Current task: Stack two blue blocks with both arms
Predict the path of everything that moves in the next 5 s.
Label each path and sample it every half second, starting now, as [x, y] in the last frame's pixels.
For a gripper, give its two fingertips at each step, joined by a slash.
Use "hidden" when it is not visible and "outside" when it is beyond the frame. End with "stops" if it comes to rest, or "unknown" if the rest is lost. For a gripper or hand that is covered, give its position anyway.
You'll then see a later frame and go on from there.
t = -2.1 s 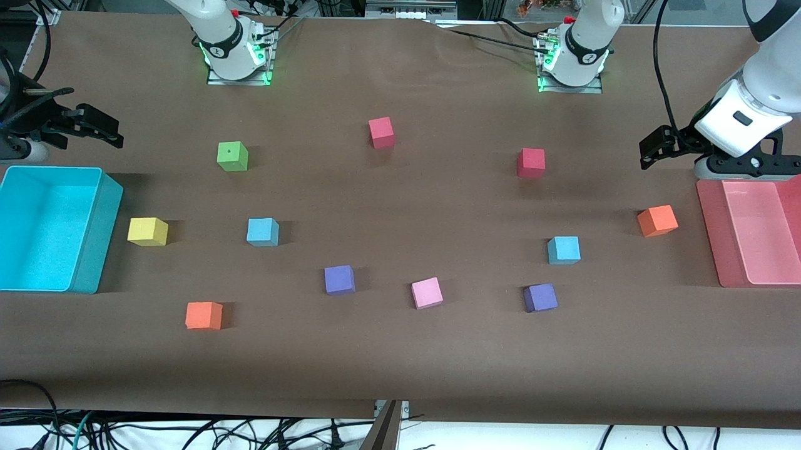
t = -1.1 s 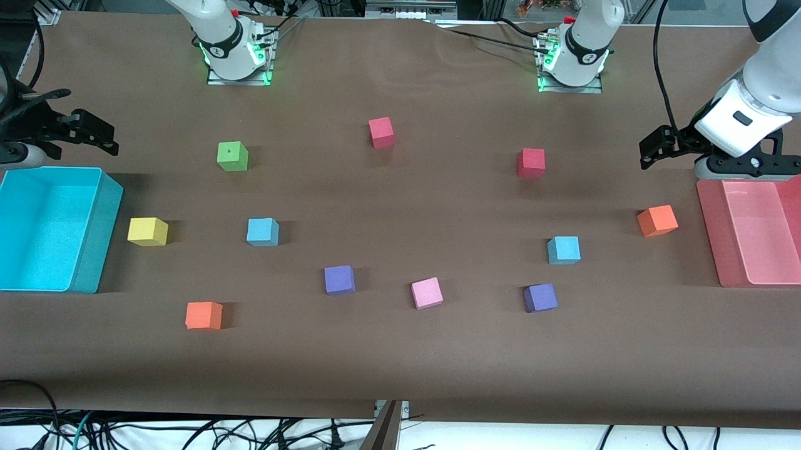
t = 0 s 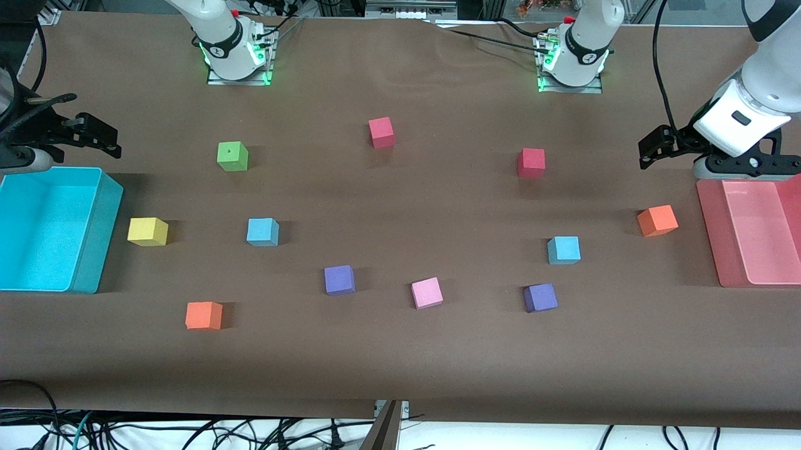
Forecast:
robot's right gripper: [65, 158]/[118, 154] [68, 158]/[120, 154] [74, 159]/[126, 155] [111, 176]/[157, 170] [172, 204]/[213, 202] [203, 222]/[241, 222] [227, 236]/[263, 235] [239, 237]/[272, 235] [245, 237]/[276, 235] [252, 236]/[272, 235] [259, 237]/[278, 235]

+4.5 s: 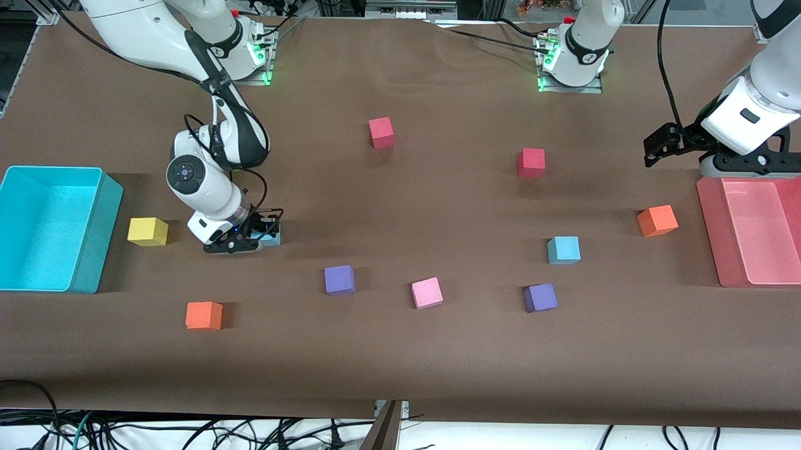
light blue block: [265, 231] [275, 234] [289, 234] [339, 237] [399, 229] [441, 217] [455, 213] stops
robot's right gripper: [252, 236]/[272, 235] [260, 237]/[280, 235] [274, 237]/[296, 236] [325, 236]/[347, 236] [384, 232]/[406, 231] [435, 216]/[456, 215] [447, 213]/[466, 212] [442, 219]/[462, 218] [433, 221]/[466, 220] [436, 221]/[470, 221] [428, 226]/[464, 226]

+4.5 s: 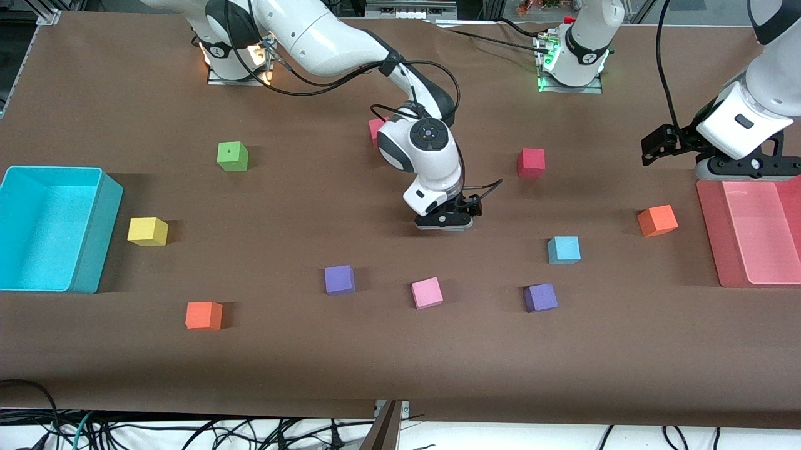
robot's left gripper: [646, 160]/[695, 161] [643, 164]/[692, 164] [643, 164]/[691, 165] [640, 167]/[688, 168] [640, 167]/[688, 168] [640, 167]/[688, 168] [640, 167]/[688, 168] [640, 167]/[688, 168] [640, 167]/[687, 168] [640, 167]/[687, 168] [632, 174]/[679, 175]
robot's right gripper: [436, 221]/[470, 221] [427, 227]/[462, 227] [398, 230]/[435, 227] [367, 229]/[405, 220] [370, 222]/[405, 205] [382, 223]/[415, 205] [396, 233]/[423, 210] [398, 238]/[417, 209] [395, 240]/[405, 207] [416, 227]/[421, 194] [423, 226]/[426, 193]

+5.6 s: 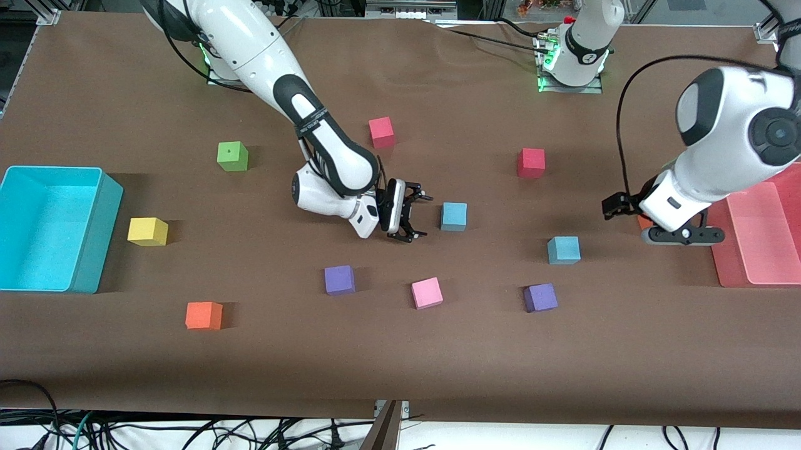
light blue block: [563, 250] [563, 250] [563, 250] [563, 250] [557, 248] [497, 225] hidden hidden hidden hidden [453, 209]
robot's left gripper: [607, 215]/[648, 216] [576, 237]/[612, 235] [555, 247]/[589, 245] [547, 253]/[579, 252] [548, 251]/[568, 250] [482, 224]/[505, 222] [447, 208]/[468, 206] [446, 208]/[466, 206] [444, 210]/[466, 208] [438, 211]/[472, 208] [446, 201]/[483, 197]

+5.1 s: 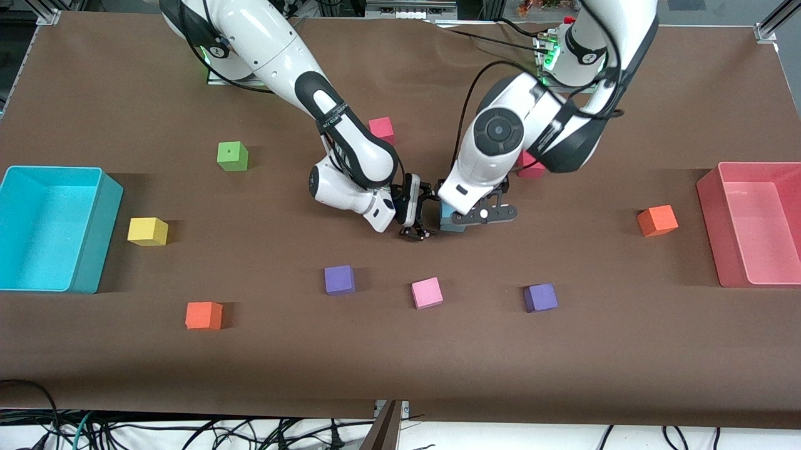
robot's left gripper: [450, 195]/[488, 191] [516, 172]/[564, 169] [635, 155]/[687, 154] [654, 162]/[703, 160] stops
robot's right gripper: [435, 233]/[440, 202] [433, 235]/[438, 203] [432, 234]/[436, 203] [423, 228]/[428, 197] [419, 227]/[424, 196] [419, 227]/[424, 196] [407, 233]/[412, 200] [336, 238]/[335, 200] [245, 220]/[257, 180] [188, 209]/[214, 172] [130, 176]/[171, 153]

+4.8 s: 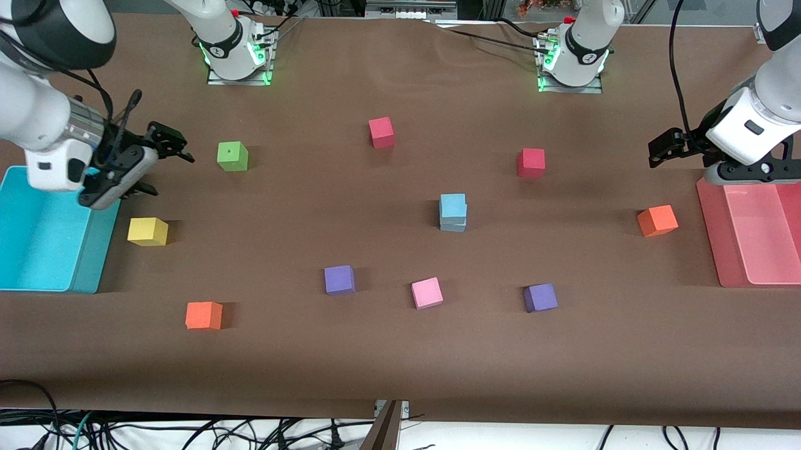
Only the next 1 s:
robot's right gripper: [157, 191]/[191, 161] [95, 158]/[143, 143] [50, 146]/[103, 140]

